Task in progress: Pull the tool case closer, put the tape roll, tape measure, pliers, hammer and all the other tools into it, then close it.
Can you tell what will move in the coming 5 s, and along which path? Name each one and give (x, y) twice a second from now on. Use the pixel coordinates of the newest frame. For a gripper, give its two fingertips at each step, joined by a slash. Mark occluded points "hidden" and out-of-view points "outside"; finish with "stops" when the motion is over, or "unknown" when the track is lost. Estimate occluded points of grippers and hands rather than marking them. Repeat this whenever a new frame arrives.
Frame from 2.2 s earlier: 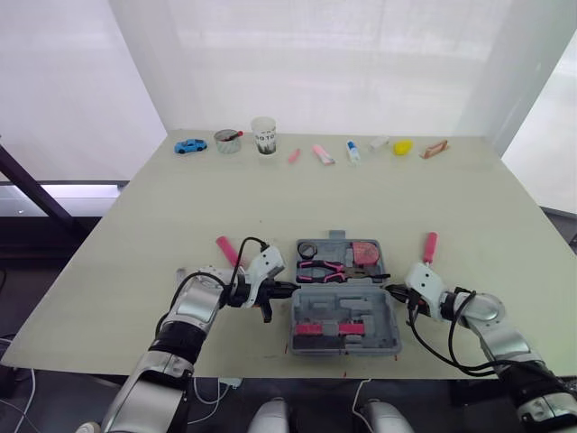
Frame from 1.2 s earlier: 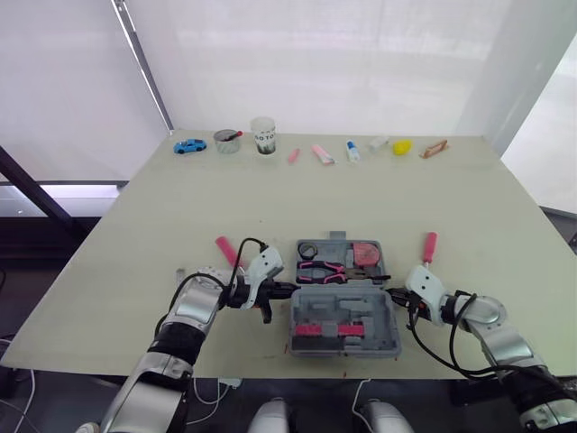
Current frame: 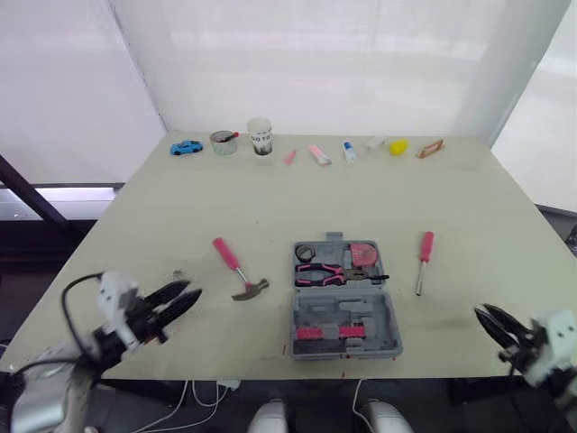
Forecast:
clear tester screwdriver: (179, 300) (179, 300) (179, 300) (179, 300) (179, 299) (188, 303) (207, 318) (212, 317) stops
left gripper: (190, 281)/(202, 290) (118, 319)/(153, 328) (132, 323)/(168, 332) (142, 298)/(181, 296) (166, 285)/(194, 283) (186, 293)/(195, 292) (207, 307)/(215, 307) (203, 305)/(236, 305) (189, 299)/(230, 299) (213, 242)/(225, 276) (230, 268)/(204, 298)
right gripper: (482, 304)/(474, 309) (554, 339)/(516, 347) (535, 338)/(501, 355) (458, 291)/(440, 327) (409, 272)/(405, 322) (399, 266)/(397, 316) (398, 265)/(397, 316) (395, 271)/(396, 325) (394, 272)/(396, 327) (389, 269)/(391, 324) (389, 267)/(389, 320)

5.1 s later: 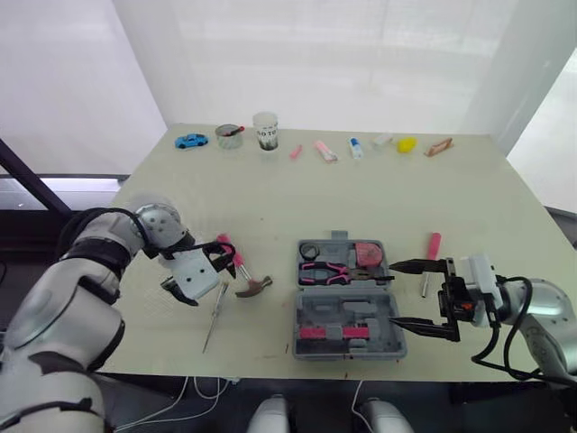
clear tester screwdriver: (214, 317) (214, 317) (214, 317) (218, 319) (222, 313) (220, 300) (225, 300) (215, 274) (196, 313) (200, 318) (201, 315)
left gripper: (234, 277)/(198, 305) (237, 294)/(192, 303) (236, 300)/(199, 304) (232, 306)/(212, 307) (226, 307)/(221, 308) (225, 301)/(222, 305) (232, 295)/(233, 302) (215, 273)/(220, 277) (197, 306)/(203, 309) (200, 312)/(206, 315) (191, 303)/(214, 307)

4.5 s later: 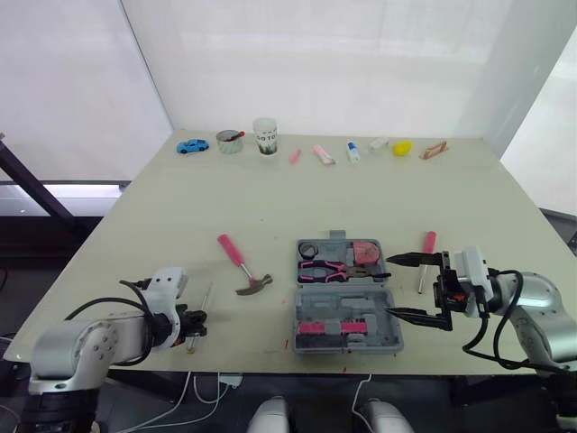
clear tester screwdriver: (200, 318) (201, 315) (197, 319) (200, 319) (202, 318) (207, 296) (216, 260) (273, 264) (312, 282) (328, 293) (333, 296)
left gripper: (200, 312)/(206, 315) (191, 303)/(214, 307) (182, 314)/(218, 313) (192, 313)/(213, 313) (201, 313)/(207, 313) (207, 292)/(213, 294) (217, 257)/(223, 262) (276, 260)/(278, 266) (314, 280)/(315, 286) (329, 292)/(330, 298) (335, 295)/(336, 301)
right gripper: (386, 259)/(384, 309) (385, 258)/(384, 309) (385, 262)/(384, 311) (385, 262)/(384, 311) (385, 262)/(384, 311) (386, 263)/(384, 313) (387, 267)/(386, 318) (399, 269)/(392, 317) (411, 272)/(402, 318) (418, 269)/(409, 313) (419, 267)/(408, 309)

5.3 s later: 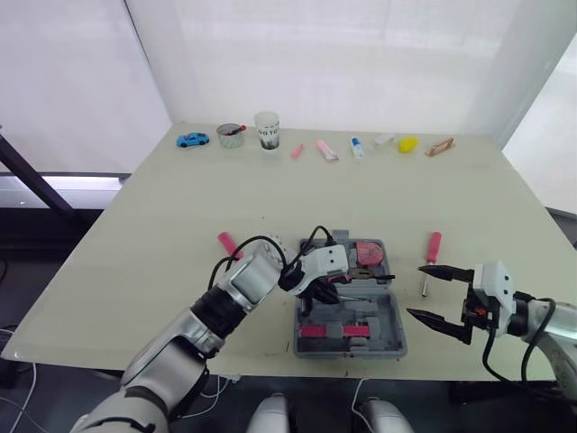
left gripper: (338, 296)/(339, 302) (341, 289)/(343, 310) (348, 279)/(343, 302) (337, 280)/(334, 293) (325, 281)/(325, 284) (339, 288)/(339, 291) (343, 295)/(343, 299) (341, 298)/(341, 302) (324, 285)/(327, 292) (282, 251)/(294, 267) (202, 287)/(228, 303)
right gripper: (417, 268)/(406, 309) (417, 268)/(405, 309) (413, 270)/(402, 311) (411, 267)/(401, 309) (409, 264)/(399, 307) (409, 266)/(399, 309) (408, 265)/(398, 308) (410, 266)/(400, 309) (423, 264)/(408, 300) (451, 256)/(425, 279) (502, 295)/(466, 308)

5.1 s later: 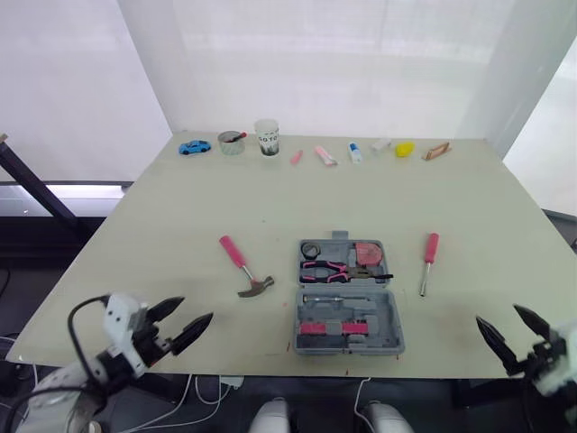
pink-handled hammer: (242, 269) (242, 269) (242, 269) (242, 269) (242, 269) (243, 271) (239, 285) (234, 298) (230, 309) stops
left gripper: (184, 298)/(213, 313) (160, 316)/(194, 327) (180, 286)/(212, 295) (206, 262)/(237, 263) (230, 270)/(254, 264) (241, 274)/(256, 271) (235, 289)/(248, 287) (230, 304)/(239, 303) (224, 315)/(234, 315) (217, 314)/(239, 313) (208, 302)/(241, 301)
right gripper: (513, 305)/(476, 316) (544, 328)/(501, 335) (511, 301)/(474, 318) (447, 275)/(422, 310) (417, 264)/(399, 307) (413, 261)/(396, 305) (407, 271)/(394, 320) (402, 281)/(393, 335) (397, 289)/(392, 347) (394, 290)/(390, 347) (391, 291)/(388, 348)

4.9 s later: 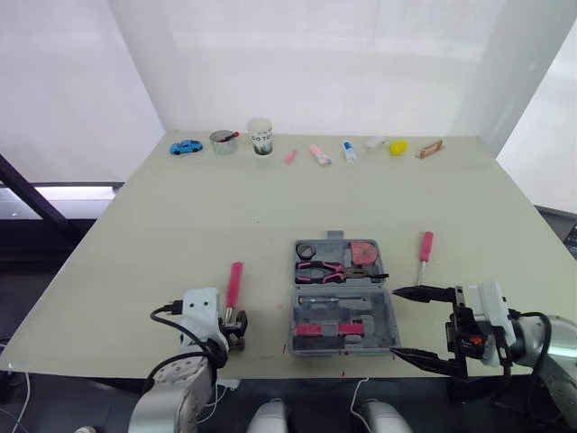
pink-handled hammer: (230, 309) (230, 309) (230, 309) (230, 309) (230, 309) (230, 309) (224, 309) (194, 307) (181, 310) (200, 306) (215, 318)
left gripper: (211, 312)/(243, 311) (197, 260)/(234, 260) (259, 259)/(257, 298) (262, 293)/(231, 320) (256, 323)/(215, 327) (253, 324)/(219, 325) (229, 327)/(221, 328) (205, 326)/(198, 328) (206, 314)/(203, 320) (225, 283)/(228, 290) (225, 284)/(234, 287)
right gripper: (391, 291)/(389, 348) (389, 290)/(384, 346) (389, 285)/(382, 338) (393, 281)/(383, 332) (395, 281)/(385, 332) (395, 279)/(385, 329) (393, 277)/(383, 327) (388, 276)/(379, 327) (378, 276)/(372, 330) (374, 277)/(369, 329) (376, 273)/(371, 323)

